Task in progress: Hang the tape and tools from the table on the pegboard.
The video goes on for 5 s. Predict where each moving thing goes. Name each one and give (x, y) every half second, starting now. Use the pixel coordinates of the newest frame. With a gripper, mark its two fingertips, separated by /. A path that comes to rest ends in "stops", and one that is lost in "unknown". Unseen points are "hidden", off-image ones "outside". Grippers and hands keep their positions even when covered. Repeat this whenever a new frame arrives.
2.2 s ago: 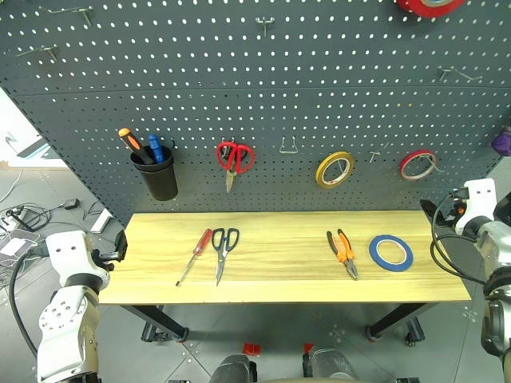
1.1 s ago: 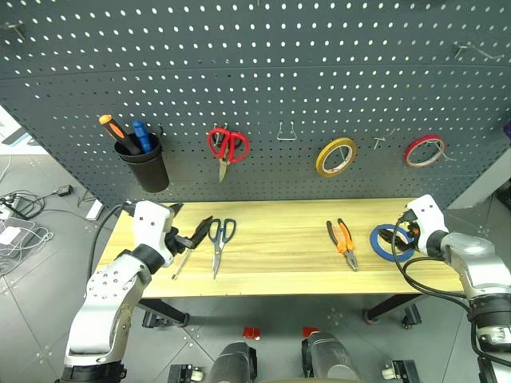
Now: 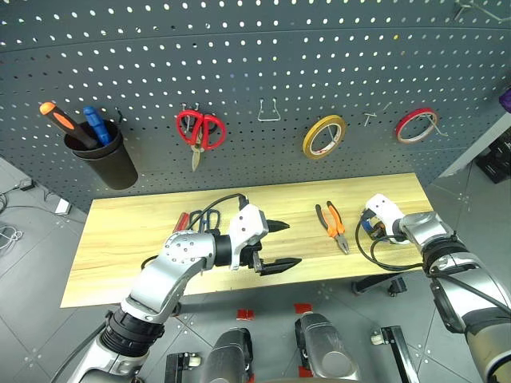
blue tape roll: (382, 223) (381, 154) (386, 99) (380, 104) (358, 122) (354, 121) (353, 119) (352, 118) (352, 118) (356, 116) (354, 113)
orange and black pliers: (334, 226) (333, 224) (332, 222) (331, 220) (330, 220) (329, 220) (328, 219) (321, 216) (301, 185) (249, 65) (252, 38)
blue-handled scissors: (204, 235) (204, 234) (202, 234) (200, 235) (199, 234) (198, 233) stops
red-handled screwdriver: (175, 240) (175, 239) (172, 239) (170, 239) (170, 239) (168, 239) (167, 240) (166, 241) (166, 240) (167, 238) (163, 240)
left gripper: (291, 227)/(303, 260) (280, 205)/(296, 239) (276, 186)/(294, 221) (272, 184)/(290, 217) (251, 202)/(269, 232) (219, 238)/(236, 265) (225, 237)/(242, 265) (217, 229)/(236, 253) (207, 220)/(229, 242) (211, 204)/(233, 230) (220, 177)/(244, 204)
right gripper: (372, 232)/(382, 225) (360, 177)/(369, 170) (356, 128)/(365, 122) (355, 128)/(373, 121) (335, 168)/(362, 154) (313, 219)/(334, 201) (314, 221)/(332, 212) (311, 221)/(326, 215) (292, 196)/(309, 190) (237, 86)/(262, 80) (236, 52)/(260, 47)

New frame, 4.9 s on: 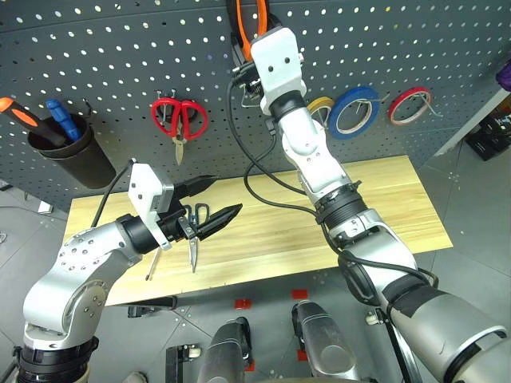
blue tape roll: (354, 113) (357, 112) (361, 112) stops
orange and black pliers: (252, 36) (256, 57) (261, 76) (266, 76) stops
blue-handled scissors: (194, 232) (195, 230) (196, 228) (199, 225) (199, 224) (198, 216) (207, 209) (195, 161) (188, 135) (190, 129) (191, 121)
red-handled screwdriver: (163, 240) (164, 237) (166, 234) stops
left gripper: (220, 177)/(243, 204) (200, 183)/(228, 202) (177, 198)/(210, 207) (166, 233)/(199, 233) (185, 228)/(209, 226) (193, 227)/(202, 225) (200, 223)/(207, 224) (189, 180)/(198, 183) (183, 155)/(193, 158) (173, 175)/(197, 176) (144, 209)/(183, 209)
right gripper: (236, 49)/(260, 45) (236, 95)/(264, 87) (234, 161)/(263, 145) (229, 252)/(241, 215) (228, 254)/(241, 217) (237, 240)/(251, 202) (243, 207)/(263, 164) (241, 193)/(264, 147) (236, 189)/(259, 143) (235, 200)/(257, 157) (231, 218)/(252, 181)

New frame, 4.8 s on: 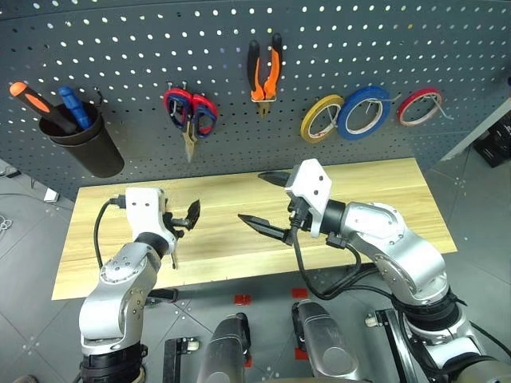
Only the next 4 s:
blue tape roll: (363, 113) (365, 110) (363, 107) (357, 112) (352, 116) (347, 119) (343, 123) (338, 128) (335, 132)
orange and black pliers: (264, 76) (265, 72) (260, 69) (257, 75) (254, 82) (251, 87) (249, 93) (247, 100) (245, 105)
blue-handled scissors: (191, 123) (190, 118) (186, 118) (185, 123) (184, 127) (182, 131) (180, 135) (179, 140) (177, 143)
red-handled screwdriver: (168, 232) (165, 231) (152, 216) (117, 159) (82, 101) (49, 79) (63, 104) (77, 129) (84, 144)
left gripper: (159, 199)/(199, 199) (130, 218)/(167, 216) (134, 196)/(163, 193) (99, 136)/(130, 137) (63, 77)/(96, 81) (23, 46)/(56, 50) (14, 56)/(47, 49) (5, 66)/(38, 48) (0, 68)/(26, 39)
right gripper: (237, 215)/(257, 176) (215, 224)/(238, 189) (193, 225)/(217, 186) (199, 204)/(223, 165) (206, 182)/(229, 144) (207, 168)/(230, 131) (200, 166)/(224, 128) (194, 163)/(219, 124) (190, 161)/(216, 122)

